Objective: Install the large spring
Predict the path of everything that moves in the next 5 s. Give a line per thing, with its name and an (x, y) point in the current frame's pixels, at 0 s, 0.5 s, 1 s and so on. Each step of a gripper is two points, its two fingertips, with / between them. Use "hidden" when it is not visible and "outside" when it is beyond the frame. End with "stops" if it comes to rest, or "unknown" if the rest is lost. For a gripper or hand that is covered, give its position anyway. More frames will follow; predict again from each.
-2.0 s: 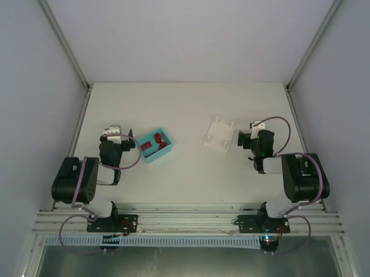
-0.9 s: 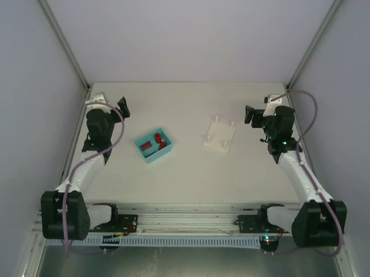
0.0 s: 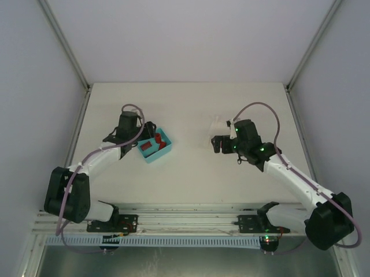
red spring: (157, 138) (157, 138) hidden hidden hidden hidden (166, 132) (175, 136) (177, 136) stops
robot's left gripper: (142, 129)/(155, 126) (149, 132)/(158, 132) (152, 134)/(160, 134) (153, 137)/(161, 137) (154, 138)/(160, 138) (155, 130)/(161, 130) (162, 131)/(167, 133) (176, 135)/(181, 140) (177, 133)/(182, 138) (175, 133)/(180, 138) (174, 135)/(179, 140)
robot's right gripper: (212, 140)/(232, 139) (214, 141)/(234, 138) (214, 139)/(235, 137) (214, 139)/(235, 137) (214, 139)/(235, 137) (214, 139)/(235, 137) (198, 134)/(212, 137) (176, 125)/(184, 133) (174, 123)/(176, 132) stops

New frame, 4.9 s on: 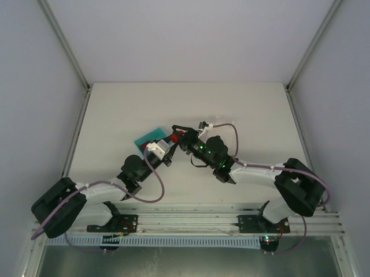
red spring: (176, 137) (185, 131) hidden hidden hidden hidden hidden (232, 125) hidden (232, 125) (232, 125)
robot's left gripper: (174, 134)/(179, 140) (162, 132)/(178, 145) (150, 132)/(170, 141) (142, 136)/(162, 140) (147, 138)/(167, 143) (147, 138)/(167, 142) (146, 138)/(166, 142) (139, 139)/(160, 141) (145, 130)/(164, 133) (143, 135)/(151, 138) (142, 145)/(148, 149)
robot's right gripper: (174, 125)/(175, 130) (184, 119)/(186, 122) (208, 113)/(213, 113) (231, 107)/(237, 108) (231, 110)/(237, 110) (231, 113)/(237, 114) (229, 115)/(239, 117) (228, 105)/(248, 107) (211, 138)/(231, 134) (220, 137)/(242, 135) (220, 137)/(242, 135)

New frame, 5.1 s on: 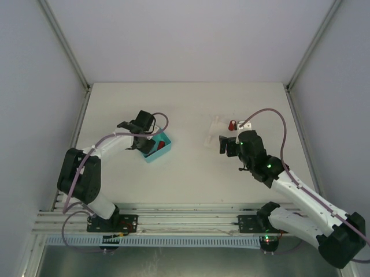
robot's left gripper: (142, 144)/(149, 148) (143, 146)/(150, 150) (144, 144)/(151, 148) (144, 141)/(152, 146) (147, 144)/(150, 145) (146, 137)/(151, 139) (145, 136)/(152, 140) (143, 138)/(150, 142) (145, 141)/(151, 146) (146, 138)/(151, 141) (150, 123)/(156, 127)
robot's right gripper: (220, 137)/(242, 135) (220, 137)/(242, 135) (221, 136)/(243, 134) (221, 136)/(243, 134) (222, 135)/(244, 134) (222, 136)/(244, 134) (221, 139)/(243, 138) (224, 135)/(247, 134) (226, 136)/(249, 135) (224, 137)/(246, 136) (211, 131)/(231, 130)

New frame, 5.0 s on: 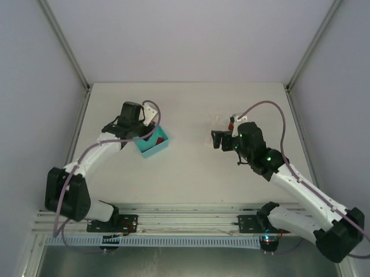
red spring: (151, 125) (176, 136) (182, 136) (186, 137) (190, 133) hidden hidden hidden (215, 118) stops
robot's left gripper: (149, 124)/(155, 127) (174, 135)/(178, 140) (182, 135)/(186, 141) (185, 137)/(188, 143) (166, 126)/(183, 140) (152, 131)/(172, 141) (154, 133)/(173, 144) (156, 132)/(174, 144) (156, 132)/(174, 144) (152, 134)/(171, 143) (141, 127)/(163, 131)
robot's right gripper: (212, 132)/(233, 130) (196, 131)/(208, 129) (183, 139)/(193, 137) (181, 141)/(186, 140) (192, 127)/(198, 127) (215, 116)/(222, 115) (215, 111)/(221, 111) (215, 115)/(220, 115) (212, 114)/(221, 114) (214, 110)/(231, 111) (218, 136)/(237, 137)

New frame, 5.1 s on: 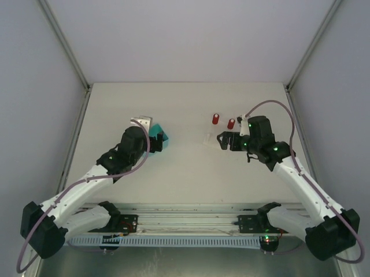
red spring: hidden (160, 141) (160, 141) (160, 141) (160, 141) (160, 141) hidden hidden hidden hidden (173, 117)
robot's left gripper: (140, 129)/(162, 133) (142, 134)/(158, 136) (138, 127)/(151, 128) (148, 133)/(155, 135) (154, 139)/(160, 140) (153, 141)/(160, 143) (154, 141)/(159, 143) (153, 140)/(159, 142) (153, 138)/(158, 140) (152, 126)/(158, 128) (170, 116)/(175, 117)
robot's right gripper: (218, 138)/(236, 138) (223, 142)/(242, 144) (227, 152)/(247, 155) (237, 147)/(259, 152) (242, 147)/(265, 153) (245, 148)/(268, 155) (246, 150)/(269, 157) (247, 151)/(270, 158) (246, 150)/(269, 157) (239, 146)/(259, 153) (221, 126)/(239, 133)

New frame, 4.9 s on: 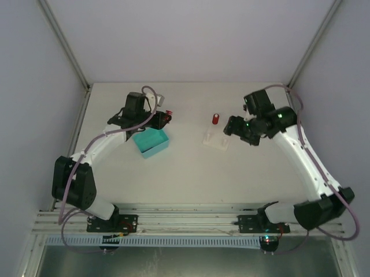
red spring: (168, 116) (193, 121) (198, 121) (199, 121) (199, 121) (210, 120) (222, 131) (226, 136) (225, 138) (225, 141) (224, 143)
robot's left gripper: (166, 117)/(171, 118) (193, 120)/(197, 124) (197, 120)/(201, 125) (199, 121)/(202, 126) (197, 119)/(201, 126) (190, 115)/(201, 132) (169, 113)/(186, 123) (163, 113)/(181, 121) (161, 111)/(179, 119) (159, 113)/(177, 121) (143, 119)/(162, 125)
robot's right gripper: (224, 131)/(242, 138) (207, 115)/(216, 120) (199, 117)/(208, 121) (195, 119)/(204, 123) (196, 119)/(201, 122) (210, 115)/(216, 117) (224, 133)/(231, 133) (223, 132)/(230, 132) (223, 136)/(230, 136) (221, 140)/(228, 140) (220, 139)/(235, 139)

